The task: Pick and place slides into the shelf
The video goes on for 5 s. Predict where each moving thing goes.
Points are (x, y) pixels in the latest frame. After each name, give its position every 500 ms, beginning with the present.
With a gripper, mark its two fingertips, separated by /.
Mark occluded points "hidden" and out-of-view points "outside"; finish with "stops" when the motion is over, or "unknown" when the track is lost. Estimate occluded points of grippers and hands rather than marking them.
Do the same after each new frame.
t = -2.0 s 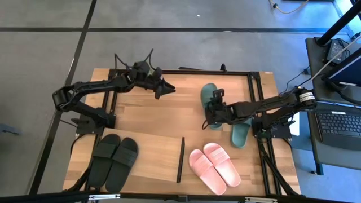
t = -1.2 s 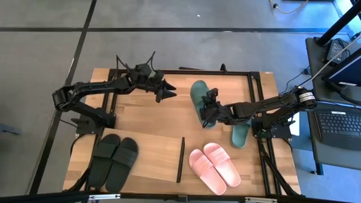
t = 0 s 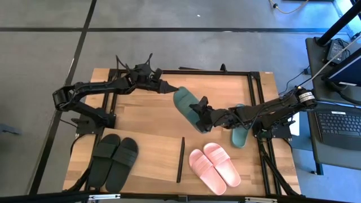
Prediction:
green slide sandal: (191, 109) (190, 110) (188, 110) (188, 110) (188, 110) (184, 110) (180, 110) (169, 112) (153, 127) (146, 141) (141, 144)
wooden shelf: (139, 156) (139, 156) (139, 156) (139, 156) (139, 156) (139, 156) (139, 156) (139, 156) (139, 156) (136, 166) (136, 166)
black slide sandal: (104, 160) (104, 160) (104, 160) (104, 160) (104, 160) (104, 160) (104, 160) (104, 160) (104, 160) (100, 175) (100, 175)
black slide sandal: (122, 165) (122, 165) (122, 165) (122, 165) (122, 165) (122, 165) (122, 165) (122, 165) (122, 165) (120, 178) (120, 178)
robot's left gripper: (176, 89)/(179, 90) (177, 94)/(179, 95) (177, 96)/(178, 96) (177, 95)/(177, 96) (177, 95)/(177, 96) (177, 95)/(177, 95) (170, 94)/(171, 95) (162, 96)/(162, 96) (152, 111)/(152, 111) (149, 122)/(149, 123) (147, 121)/(147, 122)

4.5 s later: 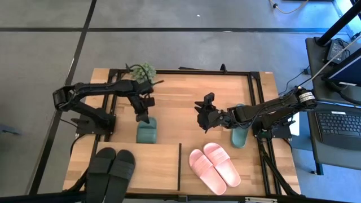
green slide sandal: (146, 141) (141, 144) (138, 148) (137, 150) (137, 150) (136, 150) (136, 149) (136, 149) (136, 149) (136, 151) (136, 157)
robot's left gripper: (149, 122)/(149, 123) (147, 121)/(147, 122) (140, 129)/(140, 130) (140, 132)/(141, 133) (140, 130)/(141, 131) (140, 129)/(141, 132) (142, 114)/(144, 120) (145, 116)/(148, 121) (144, 115)/(147, 121) (141, 119)/(144, 126) (140, 127)/(142, 133)

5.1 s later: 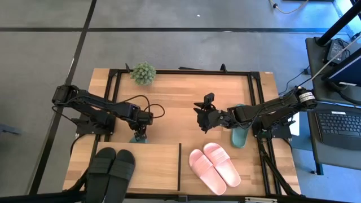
green slide sandal: (136, 158) (134, 165) stops
robot's left gripper: (140, 128)/(142, 134) (136, 133)/(139, 140) (143, 125)/(145, 132) (163, 122)/(161, 129) (174, 107)/(171, 114) (179, 102)/(175, 110) (177, 103)/(174, 111) (178, 100)/(176, 109) (178, 101)/(176, 109) stops
robot's right gripper: (194, 108)/(194, 104) (194, 108)/(194, 104) (193, 108)/(193, 103) (194, 107)/(195, 102) (209, 101)/(210, 96) (220, 104)/(221, 99) (225, 103)/(227, 99) (234, 117)/(237, 114) (238, 127)/(239, 122) (239, 125)/(241, 121) (241, 126)/(243, 122)

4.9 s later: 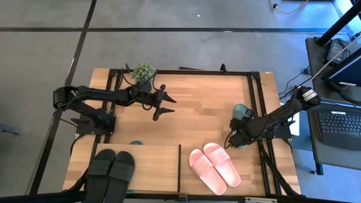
green slide sandal: (241, 126) (241, 126) (240, 125) (239, 123) (239, 122) (239, 121) (239, 121) (239, 121) (239, 119) (227, 116) (216, 112)
robot's right gripper: (242, 126)/(243, 122) (241, 126)/(243, 122) (240, 125)/(242, 121) (240, 122)/(242, 118) (240, 119)/(242, 115) (240, 118)/(242, 114) (239, 118)/(241, 115) (239, 117)/(241, 113) (242, 113)/(242, 113) (241, 114)/(241, 114) (221, 104)/(221, 104)

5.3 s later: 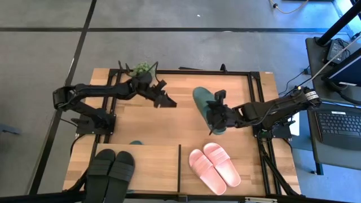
green slide sandal: (209, 110) (204, 111) (199, 111) (196, 112) (194, 113) (194, 114) (189, 117) (177, 119) (165, 127) (158, 137) (153, 147)
robot's left gripper: (177, 105)/(176, 107) (176, 96)/(177, 95) (177, 98)/(178, 97) (178, 101)/(180, 100) (180, 100)/(181, 100) (181, 99)/(181, 99) (179, 100)/(179, 100) (169, 102)/(169, 102) (159, 109)/(159, 109) (152, 119)/(152, 119) (153, 129)/(153, 129)
robot's right gripper: (207, 103)/(207, 102) (202, 105)/(202, 105) (193, 107)/(192, 106) (192, 107)/(192, 107) (191, 109)/(191, 108) (191, 110)/(191, 109) (194, 108)/(193, 103) (200, 106)/(200, 100) stops

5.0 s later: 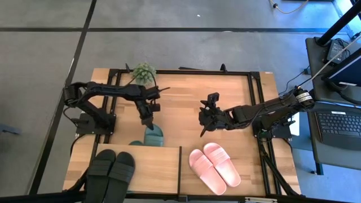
green slide sandal: (153, 147) (152, 155) (152, 159) (152, 159) (152, 158) (152, 157) (152, 157) (152, 158) (151, 160) (151, 163) (149, 169)
robot's left gripper: (153, 129)/(153, 129) (152, 136)/(152, 137) (154, 139)/(154, 140) (154, 137)/(154, 139) (154, 133)/(155, 137) (160, 121)/(162, 125) (159, 125)/(160, 131) (158, 126)/(159, 131) (157, 127)/(158, 133) (156, 131)/(156, 137) (155, 137)/(154, 143)

